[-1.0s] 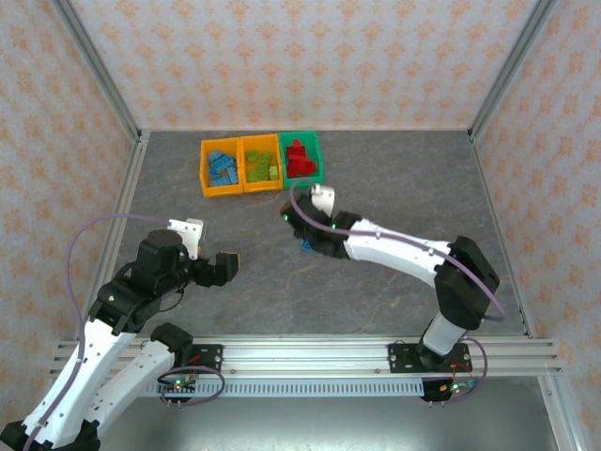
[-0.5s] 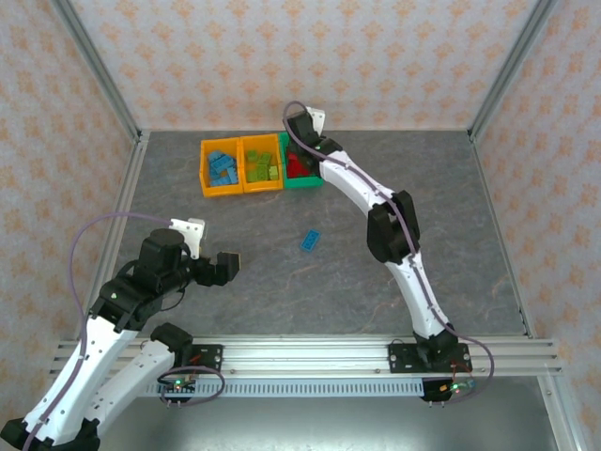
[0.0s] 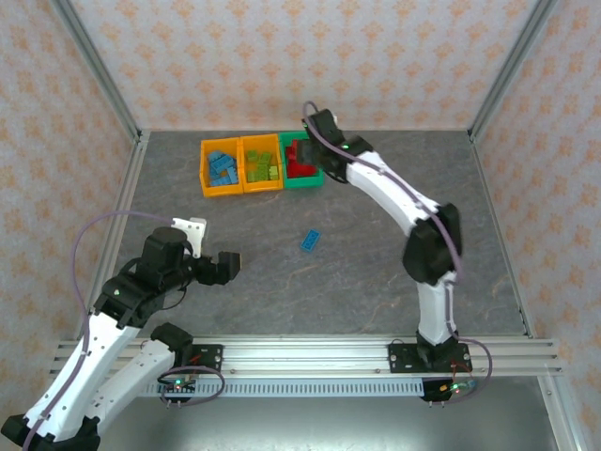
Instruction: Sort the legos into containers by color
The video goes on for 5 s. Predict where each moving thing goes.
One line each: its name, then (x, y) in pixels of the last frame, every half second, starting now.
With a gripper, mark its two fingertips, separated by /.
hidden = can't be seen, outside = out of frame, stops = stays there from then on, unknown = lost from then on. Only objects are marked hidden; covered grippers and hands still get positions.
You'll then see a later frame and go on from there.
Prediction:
blue lego brick: (311, 241) (311, 241) (311, 241) hidden hidden hidden (231, 205) (235, 219) (235, 219) hidden (220, 176)
robot's left gripper: (203, 250)/(237, 256) (268, 236)/(299, 247) (301, 232)/(323, 240) (304, 240)/(312, 243) (246, 180)/(255, 180) (222, 172)/(231, 170) (200, 172)/(218, 168) (212, 216)/(238, 206) (217, 217)/(245, 207) (220, 219)/(238, 213) (205, 163)/(223, 155)
robot's right gripper: (304, 152)/(325, 153) (338, 235)/(361, 236) (358, 251)/(383, 254) (358, 250)/(382, 254) (357, 247)/(382, 253) (359, 242)/(383, 248) (370, 230)/(399, 238) (375, 218)/(405, 228) (375, 220)/(405, 230) stops

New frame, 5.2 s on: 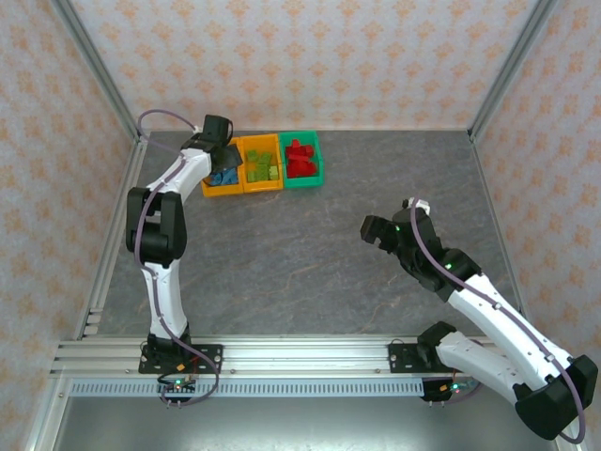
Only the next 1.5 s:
robot's left gripper: (206, 167)/(230, 159) (189, 187)/(223, 178) (166, 227)/(200, 221) (182, 215)/(214, 212)
robot's right gripper: (371, 222)/(403, 232) (428, 205)/(462, 223) (415, 215)/(446, 225) (412, 207)/(443, 217)

